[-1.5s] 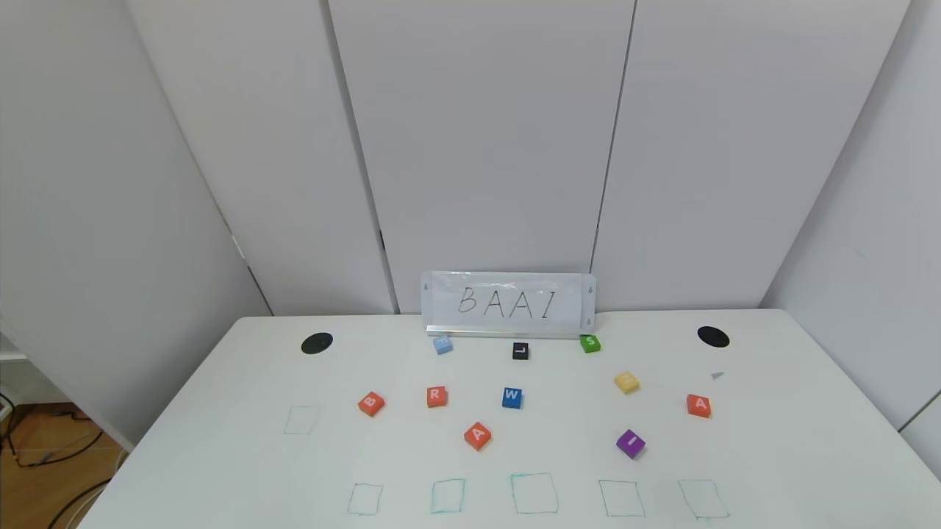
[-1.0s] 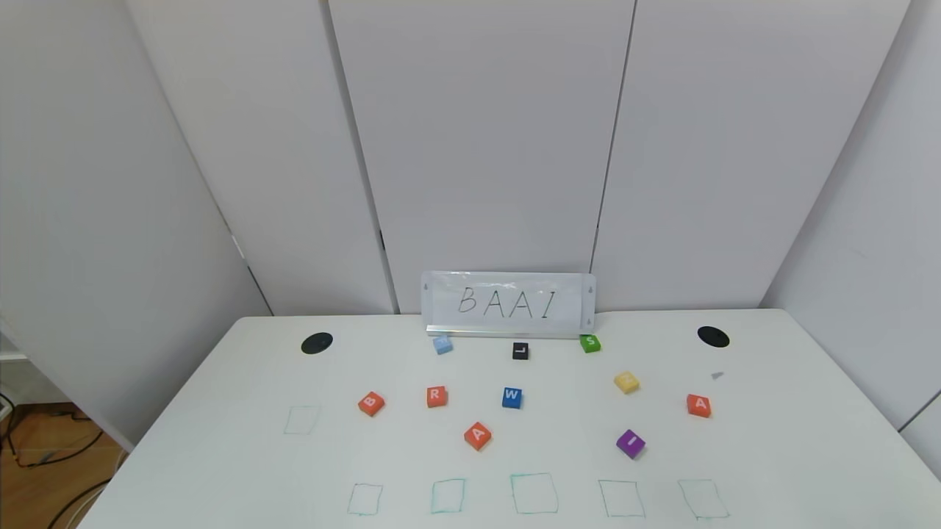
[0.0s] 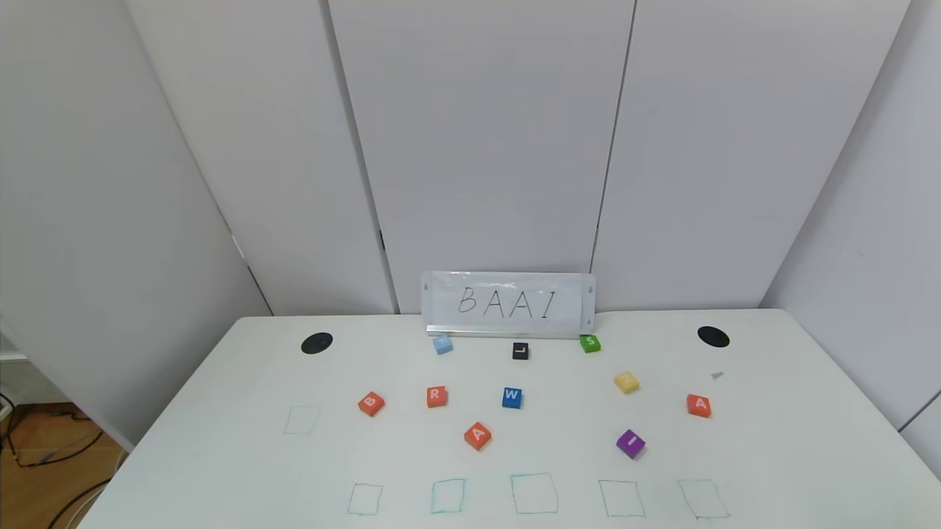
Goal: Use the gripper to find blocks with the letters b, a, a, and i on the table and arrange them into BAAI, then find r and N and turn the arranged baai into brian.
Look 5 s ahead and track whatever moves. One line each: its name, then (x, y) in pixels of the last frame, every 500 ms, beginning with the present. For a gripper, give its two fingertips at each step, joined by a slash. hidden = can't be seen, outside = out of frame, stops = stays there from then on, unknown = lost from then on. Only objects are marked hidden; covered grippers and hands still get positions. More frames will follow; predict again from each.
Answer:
robot's left gripper: outside outside outside outside/(13, 322) (77, 290)/(189, 305) (181, 333)/(275, 337) (232, 367)/(321, 357) (288, 380)/(365, 351) (316, 409)/(382, 371) (323, 430)/(384, 389) (330, 431)/(387, 390)
robot's right gripper: outside outside outside outside (860, 242)/outside (760, 287)/(846, 308) (725, 308)/(807, 327) stops

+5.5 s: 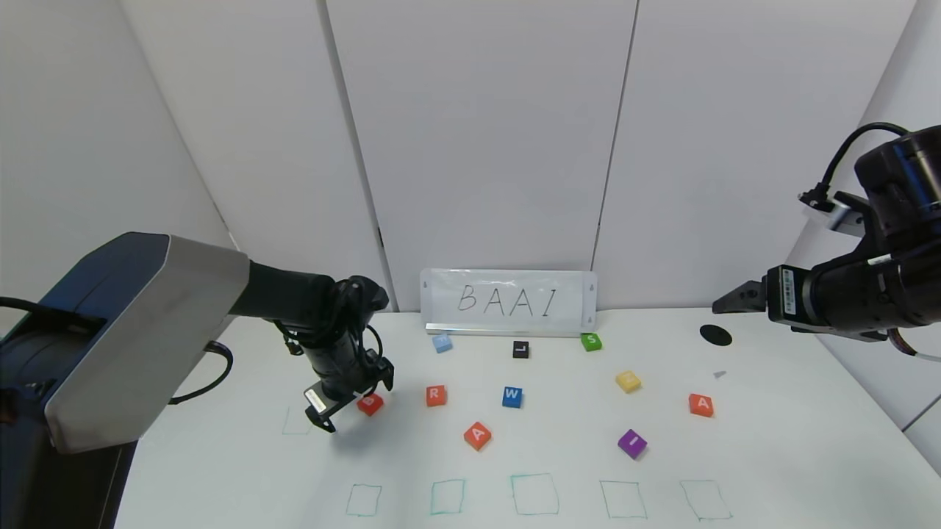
red letter B block: (370, 403) (370, 403) (370, 403) (364, 408) (359, 414) (350, 421) (344, 426) hidden hidden hidden hidden
robot's left gripper: (332, 430)/(386, 389) (333, 433)/(387, 393) (337, 432)/(383, 398) (356, 420)/(371, 409) (354, 423)/(369, 412) (340, 420)/(358, 411) (328, 450)/(349, 445) (334, 494)/(356, 493) (346, 501)/(367, 500) (347, 512)/(368, 512) (350, 508)/(371, 507)

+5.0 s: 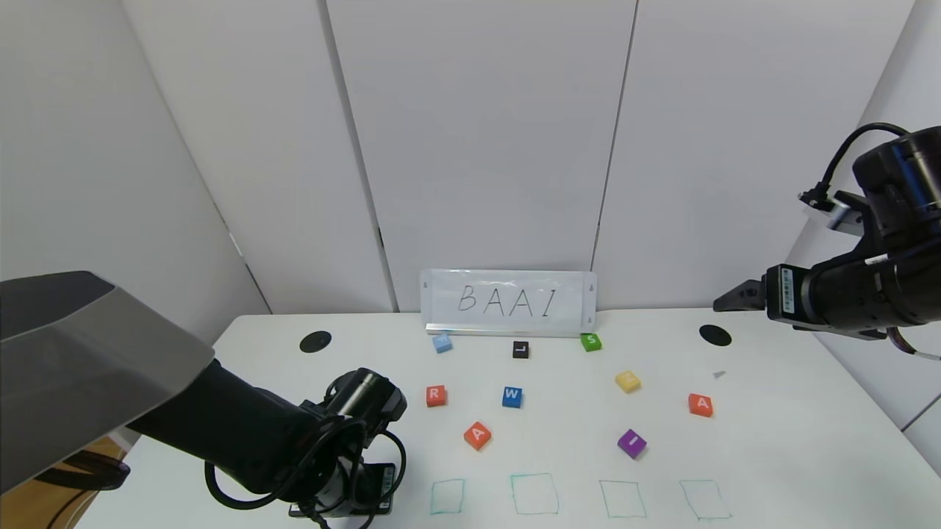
robot's left gripper: (350, 508)/(371, 507) (349, 509)/(370, 508) (349, 510)/(369, 509) (348, 511)/(368, 510) (348, 510)/(370, 509) (332, 511)/(386, 508) (323, 510)/(390, 506) (319, 497)/(392, 492) (319, 465)/(397, 461) (360, 415)/(438, 403) (412, 406)/(480, 380)

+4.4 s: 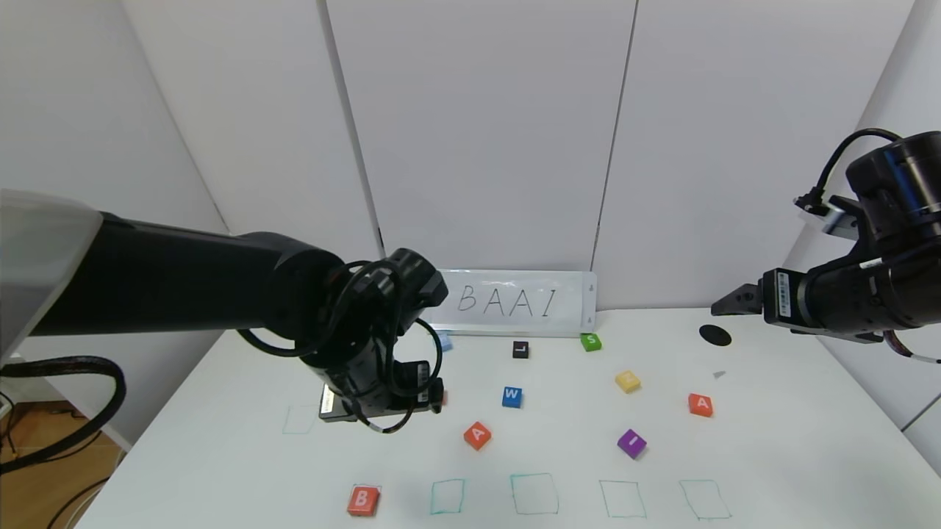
robot's left gripper: (349, 425)/(429, 415) (401, 403)/(471, 379) (442, 416)/(501, 382) (445, 422)/(498, 385) (445, 435)/(495, 396) (446, 451)/(495, 411) (447, 456)/(496, 416) (450, 459)/(500, 419) (456, 458)/(491, 431) (468, 451)/(481, 441) (462, 454)/(477, 444)

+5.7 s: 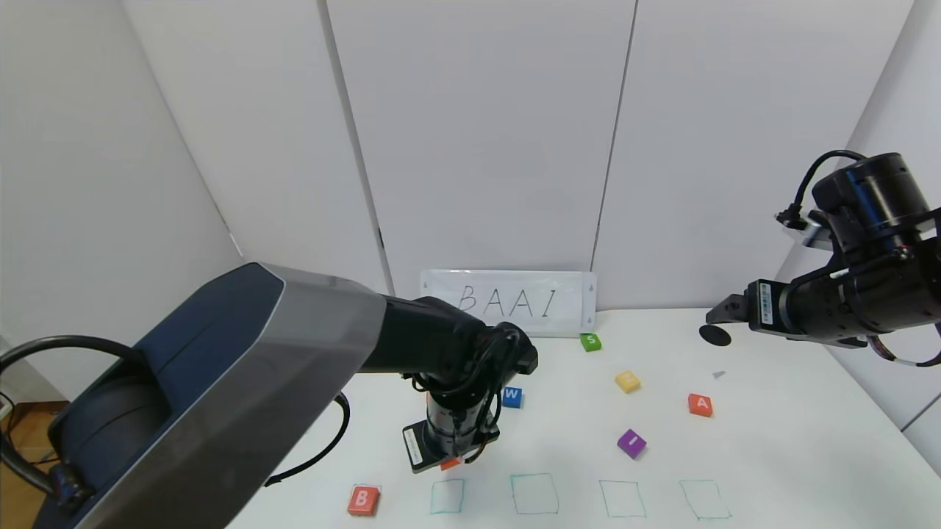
robot's left gripper: (439, 463)/(457, 455) (426, 481)/(446, 477) (431, 498)/(452, 499) (438, 505)/(458, 507) (433, 508)/(453, 511) (438, 501)/(457, 504) (437, 499)/(456, 502) (438, 502)/(457, 504) (436, 501)/(455, 503) (430, 501)/(460, 504) (418, 500)/(472, 505)

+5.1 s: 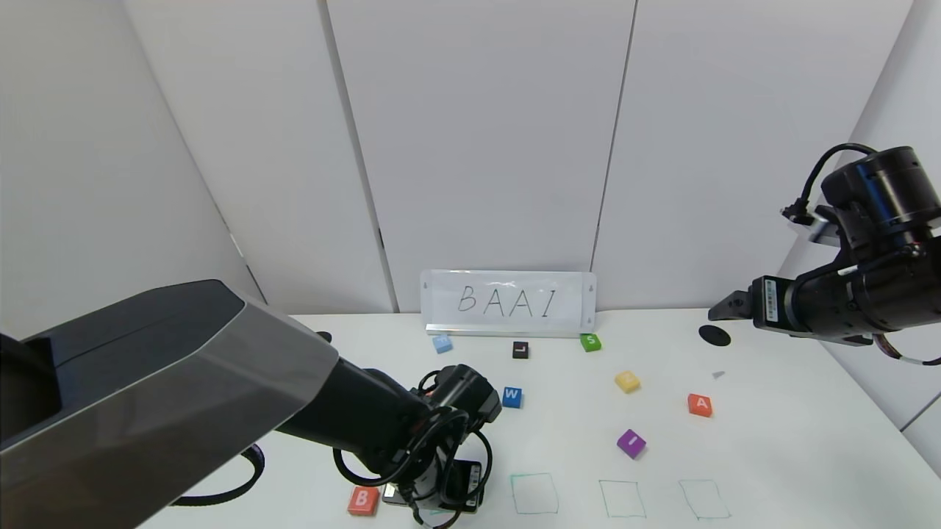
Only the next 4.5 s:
robot's left gripper: (416, 500)/(474, 505) (407, 492)/(471, 496) (399, 484)/(466, 489) (395, 486)/(464, 491) (393, 484)/(462, 490) (392, 483)/(462, 490) (390, 484)/(460, 491) (384, 480)/(457, 488) (353, 446)/(435, 455) (277, 375)/(368, 396)

